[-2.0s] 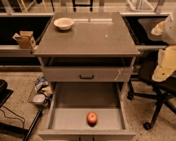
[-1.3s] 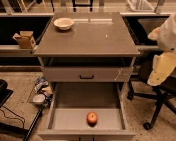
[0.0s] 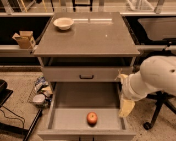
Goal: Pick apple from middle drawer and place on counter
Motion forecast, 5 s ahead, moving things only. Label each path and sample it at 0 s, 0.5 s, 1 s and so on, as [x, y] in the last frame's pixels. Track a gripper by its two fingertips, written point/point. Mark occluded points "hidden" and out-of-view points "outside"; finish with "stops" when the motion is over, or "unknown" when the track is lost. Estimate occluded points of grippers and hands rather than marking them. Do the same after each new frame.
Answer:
red apple: [92, 118] [92, 118] [92, 118] [92, 118] [92, 118] [92, 118] [92, 118] [92, 117] [89, 115] [84, 108] [75, 92]
robot gripper: [121, 116]/[119, 76] [115, 119]/[113, 82] [108, 121]/[108, 88] [102, 124]/[101, 94] [97, 126]/[96, 97] [93, 127]/[92, 100] [91, 128]/[90, 103] [89, 125]/[88, 108] [87, 123]/[85, 109] [82, 117]/[79, 103] [74, 102]/[69, 86]

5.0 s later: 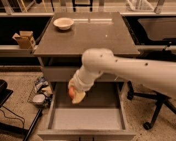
red apple: [75, 92] [69, 69] [63, 45] [71, 42] [78, 39] [84, 37] stops
robot gripper: [74, 102]/[69, 86] [68, 79]/[62, 63] [63, 56]/[56, 40] [69, 52]/[64, 37] [75, 47]/[73, 33] [79, 45]/[79, 31] [80, 45]/[80, 32] [82, 48]/[81, 29] [83, 51]/[83, 26] [83, 50]/[83, 22] [87, 47]/[87, 13]

